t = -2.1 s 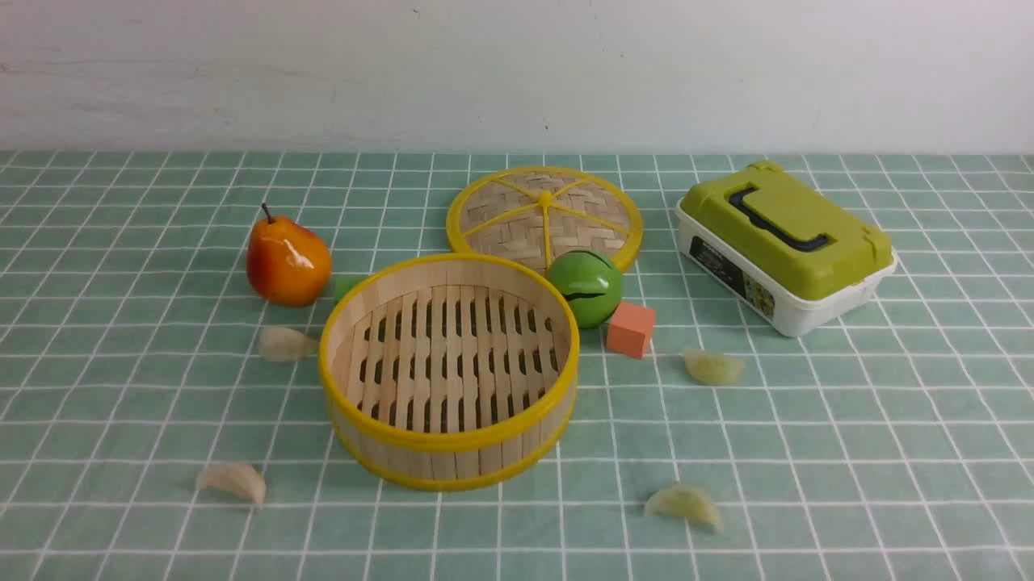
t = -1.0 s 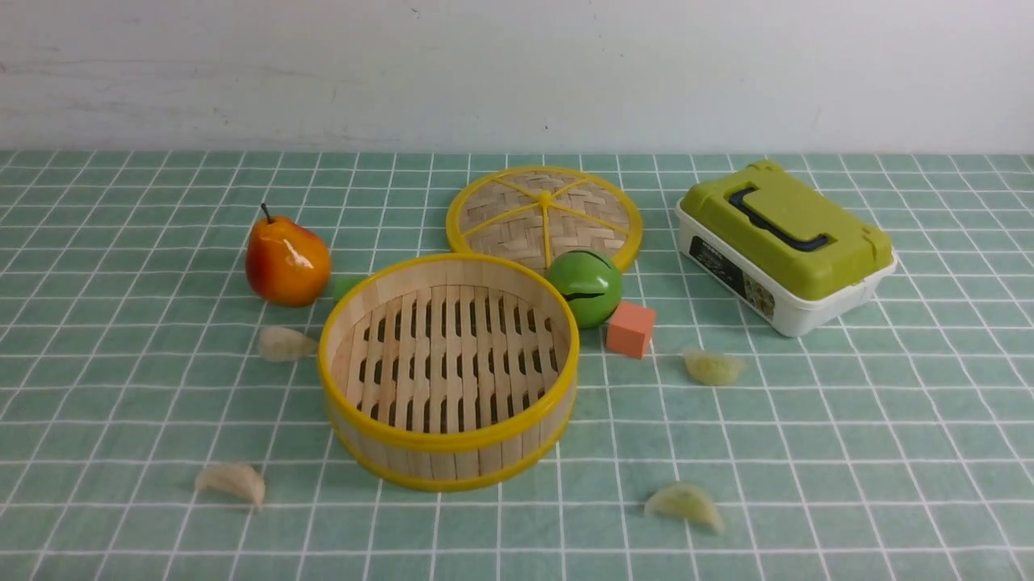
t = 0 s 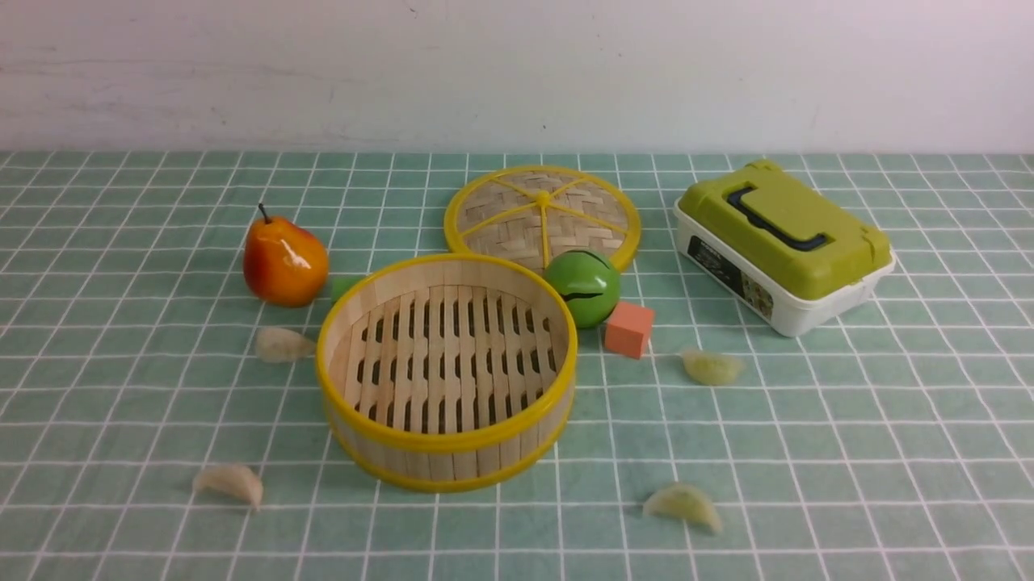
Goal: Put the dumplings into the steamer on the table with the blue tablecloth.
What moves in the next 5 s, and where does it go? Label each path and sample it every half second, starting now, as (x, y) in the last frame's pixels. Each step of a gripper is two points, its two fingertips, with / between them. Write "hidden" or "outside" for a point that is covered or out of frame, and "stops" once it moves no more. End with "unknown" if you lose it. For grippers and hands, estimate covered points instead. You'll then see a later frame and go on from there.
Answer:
white dumpling: (286, 342) (286, 342) (286, 342) (286, 342) (285, 342) (272, 341) (272, 321) (325, 300) (385, 318) (409, 331) (409, 331)
robot's left gripper: outside outside (169, 355)/(188, 348) (219, 334)/(266, 321) (255, 340)/(300, 323) (259, 352)/(298, 339) (247, 336)/(259, 335) (358, 265)/(370, 265) (394, 344)/(415, 346) (291, 280)/(342, 283) (224, 440)/(268, 426)
robot's right gripper: outside outside outside (1002, 553)/(1002, 553) (991, 552)/(992, 551) (985, 552)/(987, 552) (982, 552)/(985, 551) stops

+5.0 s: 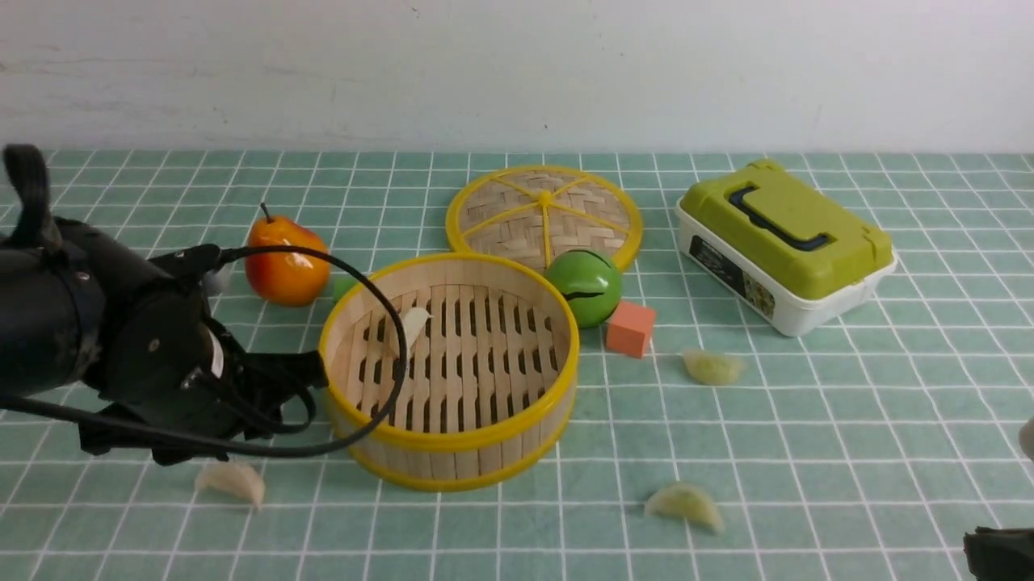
white dumpling: (231, 481) (236, 484) (355, 390) (455, 321) (472, 345) (472, 345) (472, 345) hidden hidden hidden (472, 345)
pale green dumpling: (685, 507) (685, 507) (685, 507) (685, 507) (685, 507) (685, 507) (666, 499) (571, 460) (477, 422) (417, 398) (410, 395)
robot's left gripper: (224, 440)/(268, 426) (207, 481)/(252, 463) (249, 404)/(275, 399) (460, 333)/(483, 333) (447, 298)/(494, 300) (294, 68)/(294, 68) outside outside outside stops
robot's right gripper: (976, 549)/(984, 547) (973, 555)/(983, 553) (973, 554)/(982, 552) (970, 550)/(982, 547) (969, 554)/(981, 551) outside/(804, 572) (673, 515)/(692, 473) (651, 464)/(668, 447) (434, 365)/(457, 362) (400, 395)/(435, 393) (483, 253)/(535, 238)

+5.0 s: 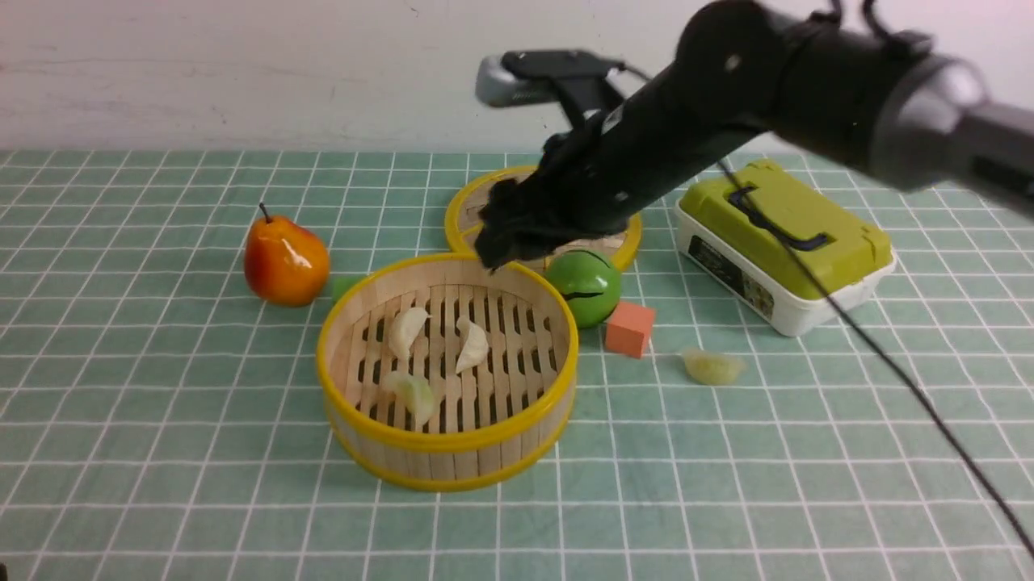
pale green dumpling: (713, 368) (719, 373) (695, 354) (555, 354) (497, 388) stops
robot's right gripper: (483, 253)/(535, 238) (701, 366)/(725, 342) (700, 384)/(717, 374) (478, 356)/(498, 354) (477, 341)/(523, 343) outside outside (985, 474)/(987, 473) outside outside outside

